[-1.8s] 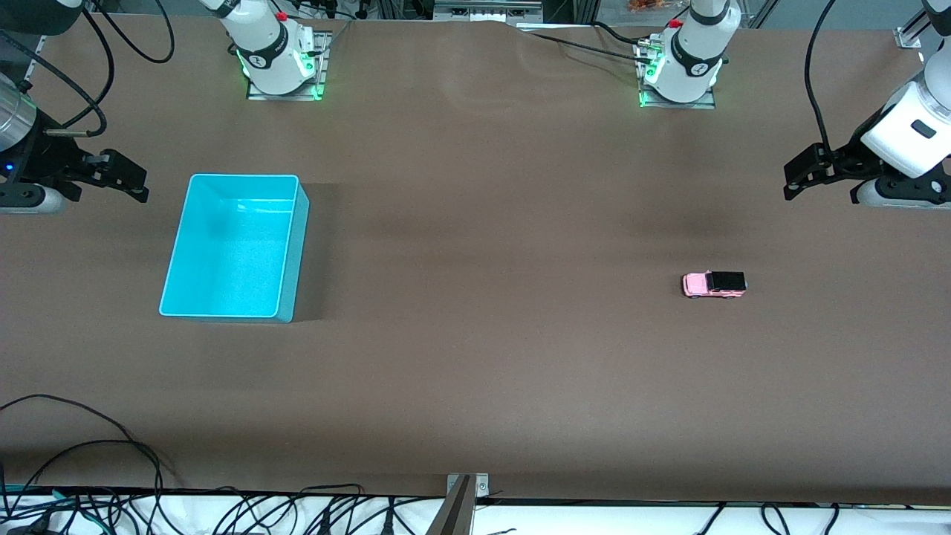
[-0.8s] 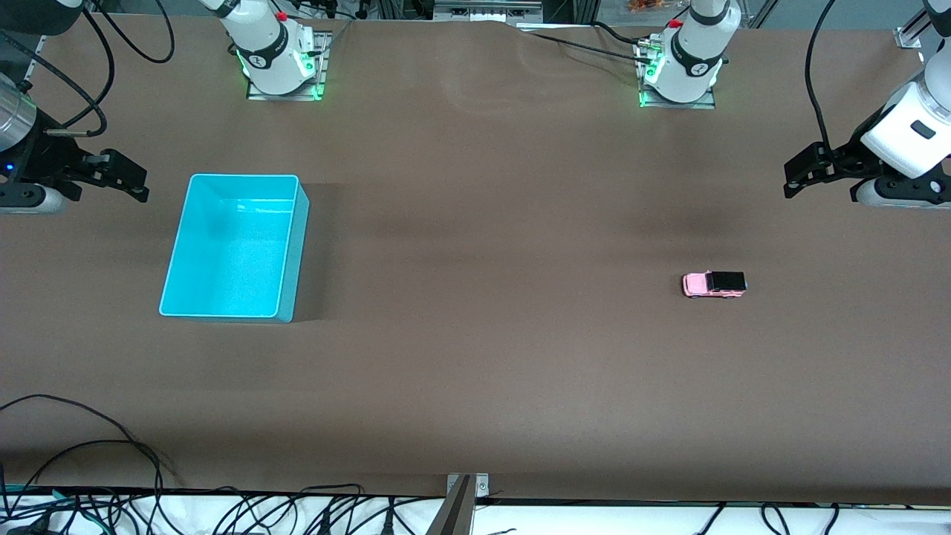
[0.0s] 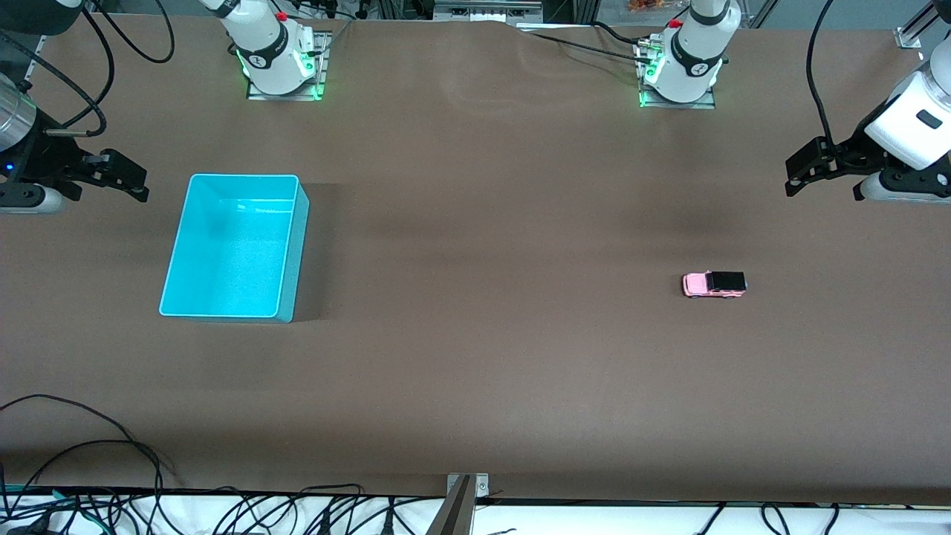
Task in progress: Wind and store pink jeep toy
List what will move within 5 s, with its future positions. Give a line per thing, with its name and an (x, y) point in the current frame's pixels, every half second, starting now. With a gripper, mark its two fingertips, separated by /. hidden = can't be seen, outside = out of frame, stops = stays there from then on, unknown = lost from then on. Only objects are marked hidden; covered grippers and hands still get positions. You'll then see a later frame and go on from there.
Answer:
robot's left gripper: (791, 190)/(853, 193) (791, 189)/(854, 193) (791, 189)/(854, 193) (782, 186)/(844, 190) (748, 194)/(806, 202) (729, 217)/(782, 223) (759, 221)/(803, 245) (764, 235)/(790, 275) (738, 255)/(749, 296) (719, 261)/(725, 300) (716, 264)/(719, 302)

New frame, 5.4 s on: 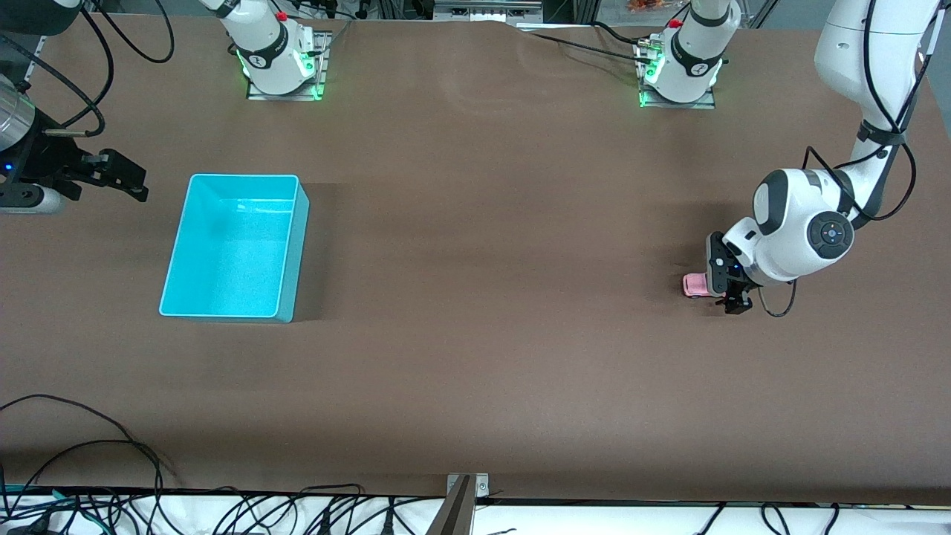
pink toy jeep: (715, 284) (717, 284) (718, 284) (754, 287) (794, 289) (819, 290) (819, 291) (780, 288) (742, 285) (670, 281) (541, 275)
robot's left gripper: (719, 265)/(722, 302) (716, 273)/(717, 294) (716, 274)/(717, 294) (753, 276)/(754, 296) (812, 280)/(814, 300) (823, 280)/(825, 300) (832, 280)/(835, 300) (837, 269)/(841, 306) (875, 262)/(879, 303) (862, 270)/(877, 315) (792, 251)/(812, 296)

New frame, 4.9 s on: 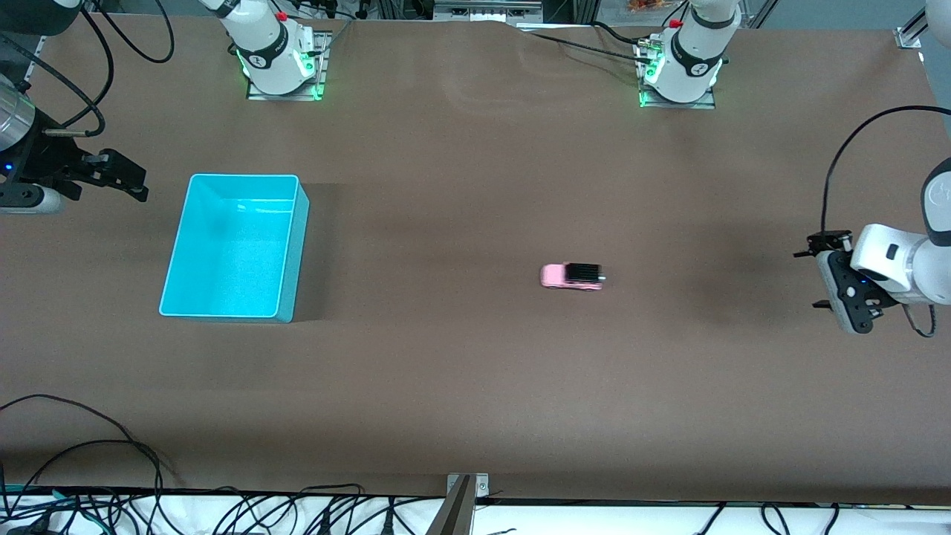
pink toy jeep: (572, 276) (418, 267) (330, 260) (330, 260) (330, 260) (330, 260) (330, 260) (319, 258) (300, 255) (281, 251) (254, 243)
robot's left gripper: (800, 255)/(818, 300) (774, 237)/(803, 279) (734, 226)/(775, 262) (755, 244)/(804, 270) (755, 215)/(807, 237) (784, 214)/(838, 231) (841, 202)/(906, 216) (828, 179)/(889, 190) (822, 175)/(878, 173) stops
robot's right gripper: (81, 194)/(141, 195) (81, 194)/(141, 195) (81, 194)/(141, 195) (101, 195)/(161, 194) (163, 213)/(215, 184) (247, 259)/(261, 214) (300, 280)/(307, 240) (332, 277)/(338, 241) (329, 270)/(331, 248) (303, 267)/(305, 244) (211, 249)/(212, 224)

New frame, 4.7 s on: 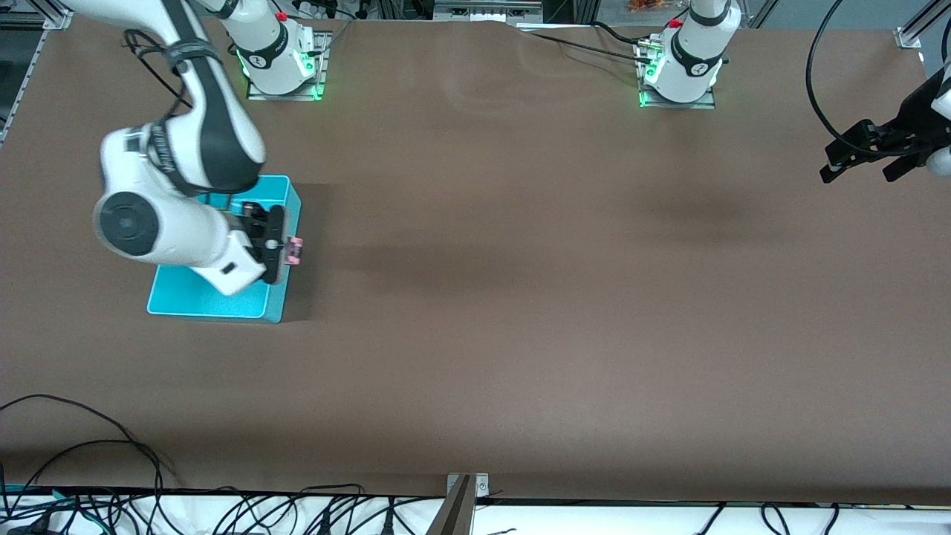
pink toy jeep: (273, 250) (242, 239) (227, 232) (237, 232) (245, 232) stops
robot's right gripper: (265, 259)/(268, 235) (201, 240)/(201, 217) (239, 239)/(237, 219) (244, 239)/(243, 214) (216, 262)/(216, 221) (137, 251)/(169, 209) (86, 238)/(142, 223) (55, 209)/(119, 206) (65, 167)/(128, 165) (64, 208)/(127, 205) (66, 208)/(128, 205)

